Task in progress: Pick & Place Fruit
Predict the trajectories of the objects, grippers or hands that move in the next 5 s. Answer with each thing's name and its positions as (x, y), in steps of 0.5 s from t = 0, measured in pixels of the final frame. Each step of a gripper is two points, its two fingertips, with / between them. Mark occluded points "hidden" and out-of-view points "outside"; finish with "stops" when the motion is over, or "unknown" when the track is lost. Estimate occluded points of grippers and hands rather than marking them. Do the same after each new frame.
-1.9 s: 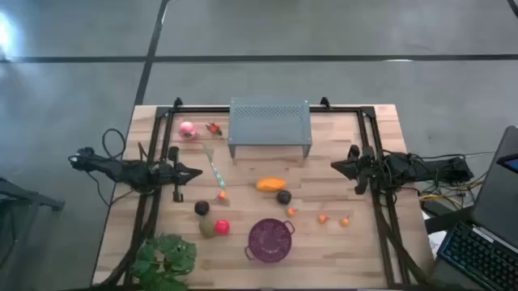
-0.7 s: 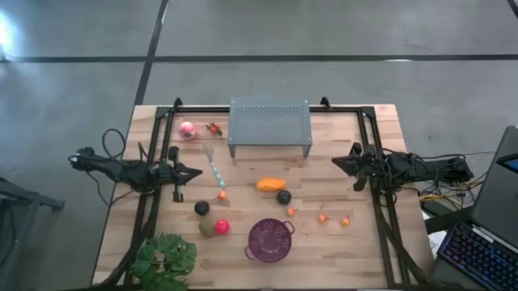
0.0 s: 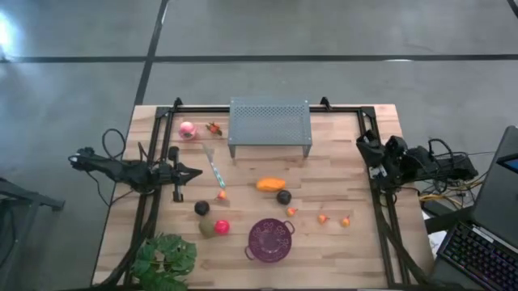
robot's right gripper: (355, 143)/(355, 143) (326, 161)/(326, 161) (302, 183)/(301, 180) (291, 209)/(290, 199) (289, 214)/(292, 205) (289, 224)/(293, 216) (279, 221)/(281, 212) (276, 224)/(278, 214) (276, 223)/(278, 215) (277, 222)/(278, 218) (278, 221)/(278, 221)

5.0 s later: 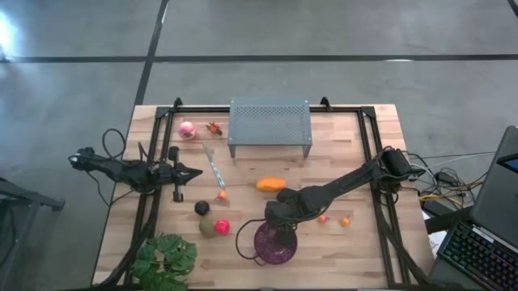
purple colander: (275, 242) (276, 242) (276, 238) (270, 192) (274, 143) (282, 120) (288, 113) stops
robot's right gripper: (278, 221)/(278, 221) (278, 221)/(278, 221) (278, 215)/(278, 215) (276, 170)/(276, 170) (285, 123)/(285, 123) (297, 106)/(297, 106) (304, 106)/(304, 106) stops

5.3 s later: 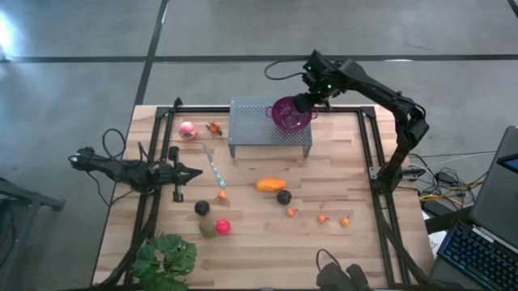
robot's right gripper: (303, 106)/(308, 105) (303, 96)/(308, 93) (302, 90)/(305, 88) (306, 127)/(308, 124) (317, 170)/(319, 165) (330, 199)/(331, 195) (345, 215)/(348, 209) (348, 222)/(352, 215) (345, 222)/(350, 215) (345, 225)/(353, 215) (343, 226)/(350, 216)

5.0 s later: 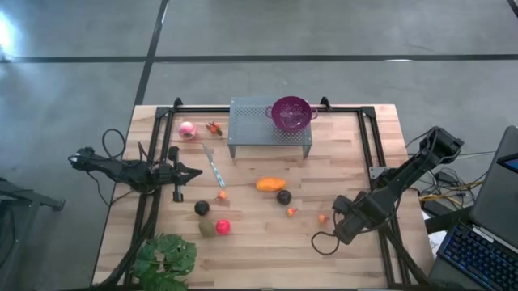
small orange fruit: hidden hidden hidden hidden hidden hidden hidden hidden (295, 156) (293, 120) (288, 109)
robot's right gripper: (343, 226)/(350, 216) (341, 226)/(348, 218) (342, 225)/(347, 219) (343, 224)/(347, 219) (343, 224)/(347, 219) (343, 224)/(347, 219) (331, 220)/(334, 214) (306, 202)/(308, 195) (290, 158)/(293, 152) (289, 123)/(293, 117) (283, 113)/(287, 108)

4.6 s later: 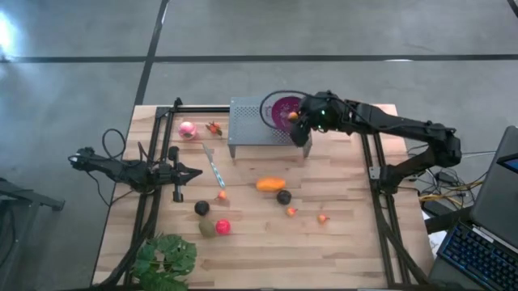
small orange fruit: (293, 116) (287, 107) (291, 112) (290, 114) (290, 116) (290, 116) hidden hidden (287, 120) stops
robot's right gripper: (290, 119)/(294, 114) (284, 111)/(288, 106) (288, 116)/(292, 111) (287, 120)/(291, 114) (287, 121)/(292, 116) (287, 122)/(292, 115) (285, 119)/(292, 111) (287, 118)/(294, 109) (287, 131)/(292, 122) (290, 163)/(292, 154) (300, 196)/(302, 185)

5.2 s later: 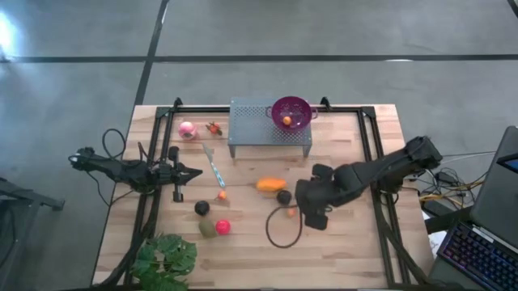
robot's right gripper: (308, 205)/(310, 194) (322, 215)/(324, 207) (326, 218)/(329, 210) (326, 224)/(329, 215) (322, 227)/(325, 217) (321, 225)/(324, 215) stops

